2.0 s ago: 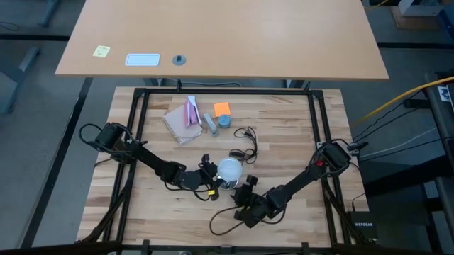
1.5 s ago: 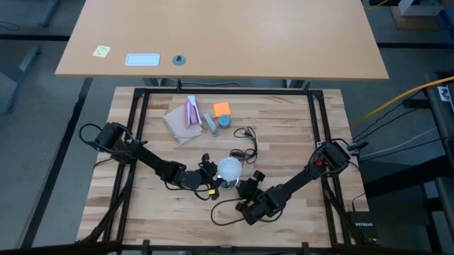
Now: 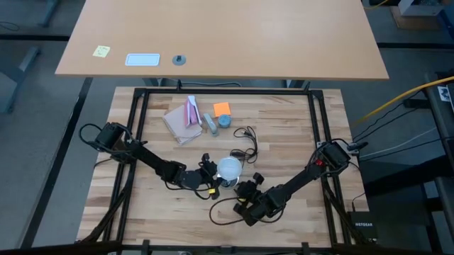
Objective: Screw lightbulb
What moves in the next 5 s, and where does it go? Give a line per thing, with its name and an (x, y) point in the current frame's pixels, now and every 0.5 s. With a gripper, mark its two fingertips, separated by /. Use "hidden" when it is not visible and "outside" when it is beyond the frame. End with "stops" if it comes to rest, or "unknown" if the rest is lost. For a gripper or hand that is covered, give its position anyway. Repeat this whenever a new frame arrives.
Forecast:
black power cord: (245, 147) (245, 147) (243, 144) (234, 143) (231, 142) (231, 142) (232, 142) (233, 142) (232, 141) stops
robot's right gripper: (234, 187)/(238, 182) (237, 184)/(241, 179) (236, 180)/(239, 175) (239, 171)/(243, 166) (239, 182)/(242, 177) (234, 193)/(236, 187) (233, 181)/(236, 176) (234, 179)/(237, 173) (232, 192)/(233, 186) (232, 189)/(233, 184) (242, 178)/(244, 173)

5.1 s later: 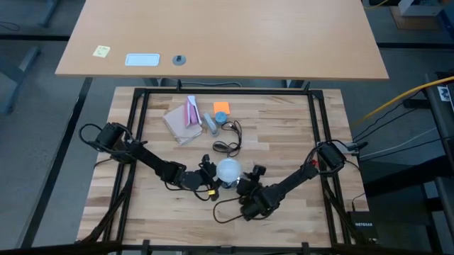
black power cord: (228, 140) (229, 140) (230, 140) (225, 142) (219, 144) (214, 147) stops
robot's left gripper: (228, 172)/(230, 178) (228, 171)/(230, 178) (229, 168)/(231, 174) (229, 168)/(231, 174) (229, 170)/(231, 177) (229, 173)/(230, 179) (229, 169)/(231, 175) (230, 164)/(233, 170) stops
robot's right gripper: (242, 177)/(244, 172) (241, 183)/(244, 177) (231, 187)/(233, 181) (231, 189)/(232, 183) (236, 183)/(238, 177) (238, 173)/(241, 168) (240, 184)/(242, 178) (236, 185)/(238, 179) (235, 183)/(237, 177) (239, 172)/(241, 166) (241, 168)/(243, 163)

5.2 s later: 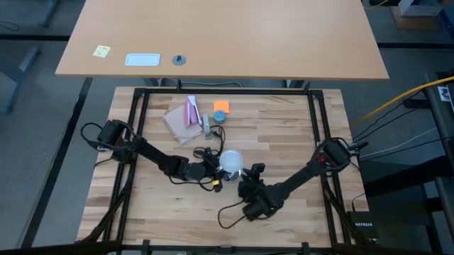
robot's right gripper: (242, 173)/(244, 168) (262, 163)/(264, 157) (270, 157)/(274, 151) (240, 178)/(243, 172) (233, 183)/(235, 177) (237, 175)/(240, 170) (239, 163)/(243, 159) (235, 177)/(238, 172) (237, 180)/(240, 174) (238, 176)/(241, 171) (239, 167)/(242, 162)

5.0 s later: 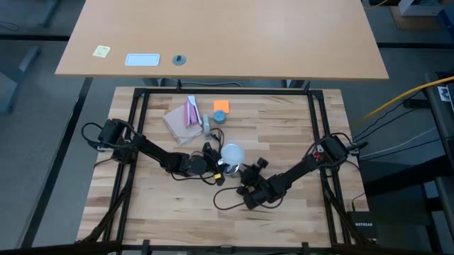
black power cord: (210, 147) (214, 196) (219, 210) (219, 210) (219, 210) (220, 209) (226, 208) (249, 192) (261, 177) (265, 173) (266, 172)
robot's right gripper: (239, 167)/(242, 162) (239, 162)/(242, 157) (236, 177)/(239, 171) (231, 190)/(234, 185) (226, 190)/(229, 184) (222, 191)/(225, 186) (231, 186)/(235, 182) (249, 170)/(252, 165) (251, 153)/(254, 149) (244, 166)/(246, 162) (234, 185)/(237, 179)

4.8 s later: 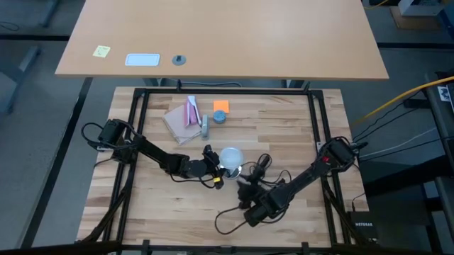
black power cord: (266, 172) (266, 172) (266, 170) (267, 166) (268, 165) (268, 162) (266, 157) (265, 152) (263, 147) stops
robot's right gripper: (238, 179)/(240, 174) (234, 181)/(237, 176) (239, 174)/(242, 170) (241, 172)/(245, 167) (234, 183)/(237, 177) (235, 174)/(238, 169) (239, 168)/(243, 164) (242, 166)/(245, 161) (243, 163)/(246, 159) (247, 180)/(249, 175) (237, 187)/(239, 181)

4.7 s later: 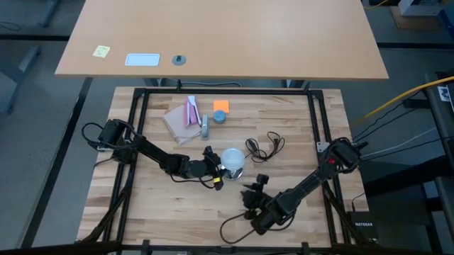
robot's left gripper: (231, 162)/(233, 168) (231, 162)/(233, 168) (231, 161)/(233, 167) (230, 162)/(232, 168) (230, 162)/(232, 168) (230, 160)/(234, 170) (229, 159)/(232, 170) (212, 158)/(216, 169) (209, 161)/(212, 173) (192, 159)/(193, 172) (182, 157)/(184, 167)
robot's right gripper: (241, 190)/(244, 184) (236, 182)/(239, 177) (238, 175)/(241, 170) (242, 168)/(245, 163) (243, 160)/(246, 156) (248, 166)/(250, 161) (249, 167)/(251, 162) (249, 168)/(251, 163) (256, 159)/(257, 153) (276, 153)/(276, 145) (321, 122)/(321, 113)

